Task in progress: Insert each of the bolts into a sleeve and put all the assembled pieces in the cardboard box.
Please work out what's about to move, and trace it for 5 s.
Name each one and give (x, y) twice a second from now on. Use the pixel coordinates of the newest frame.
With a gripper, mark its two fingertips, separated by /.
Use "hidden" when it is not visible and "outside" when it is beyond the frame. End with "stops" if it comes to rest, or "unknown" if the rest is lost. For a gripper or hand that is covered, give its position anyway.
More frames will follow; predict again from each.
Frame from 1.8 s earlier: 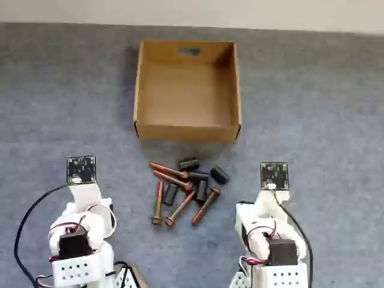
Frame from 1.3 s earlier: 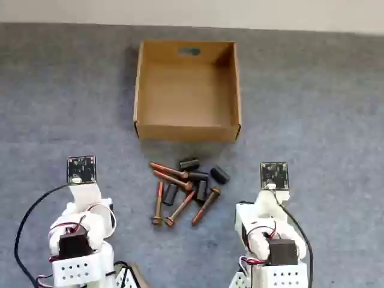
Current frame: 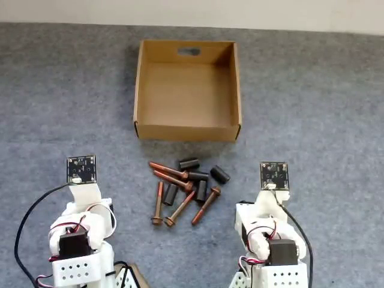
right gripper: (252, 204)/(260, 204) (252, 204)/(260, 204) (252, 204)/(260, 204) (261, 189)/(271, 189) (284, 151)/(298, 150) (297, 124)/(315, 122) (273, 139)/(295, 135) (249, 155)/(269, 149) (225, 172)/(243, 163) (211, 182)/(226, 172) (219, 182)/(231, 173)

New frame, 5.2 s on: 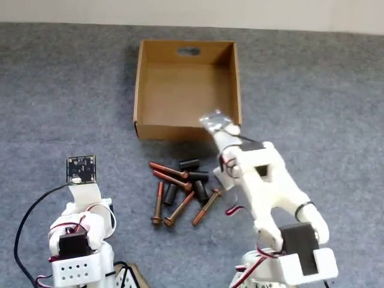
left gripper: (91, 202)/(100, 202) (91, 202)/(100, 202) (91, 202)/(100, 202) (91, 202)/(100, 202) (91, 202)/(100, 202) (81, 196)/(91, 194) (55, 181)/(71, 174) (29, 166)/(50, 155) (45, 166)/(68, 157) (126, 190)/(144, 193) (145, 204)/(157, 208)
right gripper: (226, 180)/(238, 173) (242, 193)/(255, 189) (241, 201)/(255, 196) (240, 193)/(254, 188) (238, 184)/(251, 182) (236, 184)/(250, 182) (236, 181)/(250, 180) (236, 179)/(251, 178) stops

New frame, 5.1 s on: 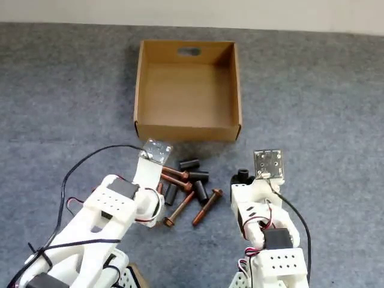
copper-coloured bolt: (157, 204) (141, 198) (125, 192) (122, 191) (121, 187) (119, 182) (119, 182) (119, 182) (119, 182) (117, 183) (115, 185)
left gripper: (146, 206)/(157, 209) (129, 198)/(137, 205) (111, 191)/(117, 200) (105, 192)/(116, 197) (103, 192)/(118, 190) (102, 187)/(116, 181) (102, 187)/(116, 179) (103, 189)/(117, 177) (103, 188)/(115, 177) (105, 183)/(112, 178) (113, 175)/(121, 176)

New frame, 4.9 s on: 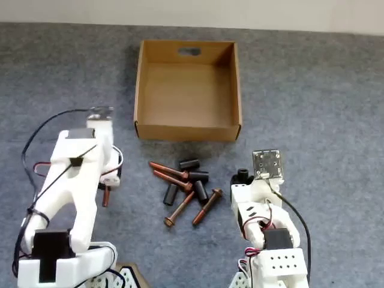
black sleeve: (243, 177) (243, 177) (243, 177) (243, 177) (243, 177) (243, 177) (234, 168) (219, 154) (207, 142) stops
copper-coloured bolt: (108, 185) (145, 184) (133, 193) (132, 192) (131, 187) (131, 177) (147, 158) (172, 132) (195, 112) (202, 114) (204, 113)
left gripper: (105, 175)/(113, 176) (145, 174)/(152, 178) (134, 183)/(141, 186) (133, 181)/(140, 185) (132, 176)/(139, 180) (132, 166)/(139, 169) (146, 146)/(154, 149) (169, 120)/(179, 123) (190, 99)/(202, 103) (198, 101)/(211, 105) (199, 100)/(212, 103)
right gripper: (236, 177)/(251, 177) (236, 177)/(251, 177) (236, 177)/(251, 177) (236, 177)/(251, 177) (236, 177)/(251, 177) (236, 177)/(251, 177) (227, 168)/(242, 167) (211, 155)/(227, 151) (199, 145)/(215, 138) stops

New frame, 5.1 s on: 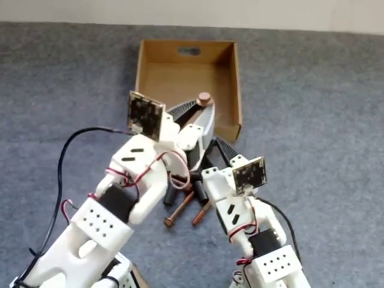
black sleeve: (207, 143) (206, 143) hidden (198, 147) (198, 147) (199, 132) (202, 106) hidden hidden hidden hidden
copper-coloured bolt: (204, 113) (203, 120) (201, 132) (197, 143) (198, 147) (199, 132) (202, 105) (211, 92) (213, 93) hidden hidden
left gripper: (199, 100)/(212, 103) (199, 109)/(212, 112) (196, 123)/(209, 126) (182, 133)/(199, 139) (135, 144)/(161, 145) (96, 164)/(122, 164) (92, 175)/(107, 175) (95, 175)/(109, 170) stops
right gripper: (199, 145)/(215, 139) (198, 146)/(214, 140) (195, 146)/(211, 140) (189, 145)/(207, 140) (189, 146)/(207, 140) (190, 132)/(208, 126) (192, 106)/(210, 101) (205, 89)/(219, 86) (208, 89)/(221, 87) (209, 102)/(223, 100) (210, 107)/(226, 105)

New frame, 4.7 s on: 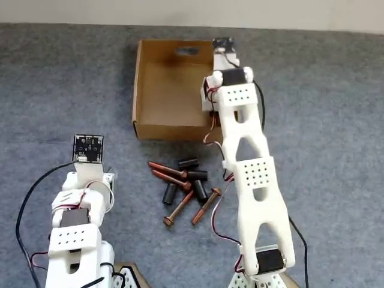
black sleeve: hidden hidden hidden hidden (227, 111) (230, 112) (230, 112) (230, 112) (228, 113) (217, 113) (209, 113)
copper-coloured bolt: hidden hidden hidden hidden (229, 112) (230, 113) (230, 113) (230, 113) (228, 114) (217, 114) (209, 114)
right gripper: (210, 107)/(224, 105) (210, 106)/(227, 105) (206, 105)/(225, 103) (205, 105)/(225, 103) (218, 101)/(239, 100) (232, 84)/(254, 83) (235, 98)/(253, 98) (236, 103)/(251, 107) (235, 104)/(248, 109) (229, 104)/(242, 109) (232, 88)/(247, 93)

